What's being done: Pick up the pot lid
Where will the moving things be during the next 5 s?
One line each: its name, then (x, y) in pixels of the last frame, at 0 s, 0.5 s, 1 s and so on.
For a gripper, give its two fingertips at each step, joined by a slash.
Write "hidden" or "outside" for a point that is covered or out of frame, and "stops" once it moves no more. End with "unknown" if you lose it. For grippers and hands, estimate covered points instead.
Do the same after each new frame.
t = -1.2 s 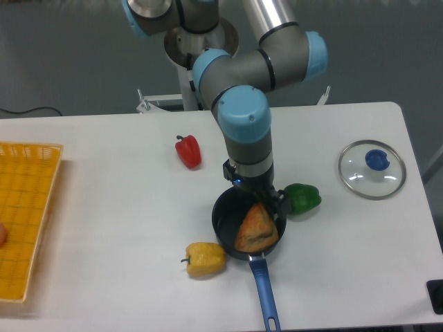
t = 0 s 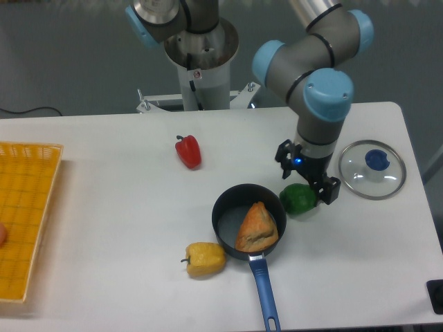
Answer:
glass pot lid with blue knob: (372, 169) (372, 169) (372, 169) (372, 169) (372, 169) (372, 169) (373, 170) (374, 170) (371, 171) (366, 173) (362, 174)
gripper: (318, 202)/(288, 178) (339, 186)/(323, 155) (364, 173)/(353, 142) (384, 174)/(374, 144) (386, 178)/(376, 149) (385, 176)/(375, 148) (384, 177)/(374, 148) (383, 172)/(376, 153) (384, 173)/(378, 156) (382, 174)/(375, 157) (373, 177)/(364, 159)

